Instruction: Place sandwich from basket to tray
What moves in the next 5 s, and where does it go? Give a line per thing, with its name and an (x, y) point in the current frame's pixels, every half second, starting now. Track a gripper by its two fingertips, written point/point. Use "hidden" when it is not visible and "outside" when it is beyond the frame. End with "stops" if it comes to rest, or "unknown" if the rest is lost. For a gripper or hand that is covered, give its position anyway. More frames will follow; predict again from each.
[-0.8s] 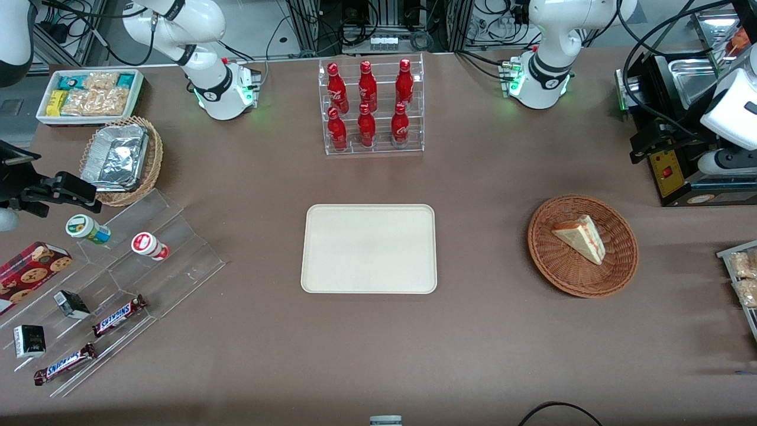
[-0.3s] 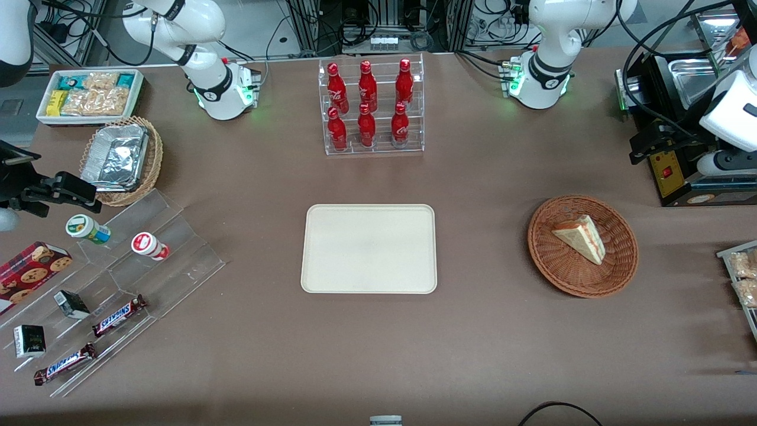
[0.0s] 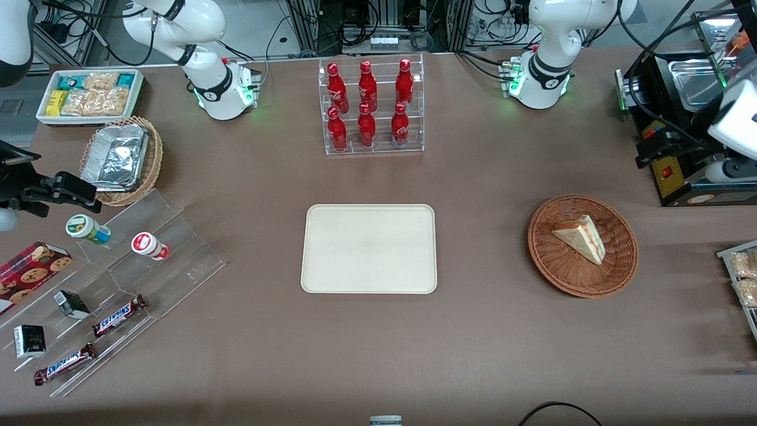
triangular sandwich: (582, 238) (582, 238) (582, 238) (582, 238) (582, 238) (582, 238) (582, 237) (584, 238) (563, 244) (498, 249) (432, 249)
gripper: (639, 164)/(690, 159) (658, 179)/(703, 168) (637, 207)/(670, 187) (610, 233)/(634, 210) (595, 247)/(613, 223) (585, 250)/(602, 226) (581, 246)/(591, 228) (584, 243)/(590, 234) (571, 249)/(580, 240) (499, 251)/(510, 245) (428, 248)/(440, 246)

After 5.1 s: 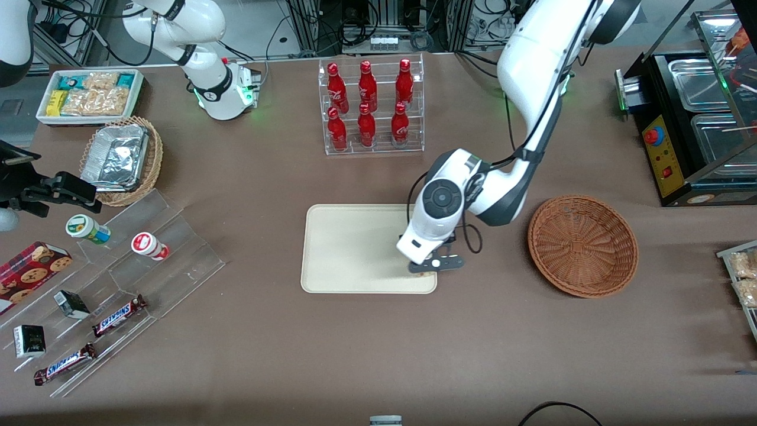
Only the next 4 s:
triangular sandwich: (419, 248) (404, 249) stops
gripper: (419, 248)/(431, 247) (400, 243)/(413, 243) (395, 248)/(409, 248) (388, 255)/(420, 253) (472, 254)/(508, 242) (561, 236)/(601, 224) (595, 177)/(639, 168) (618, 155)/(667, 149) (627, 154)/(676, 148)

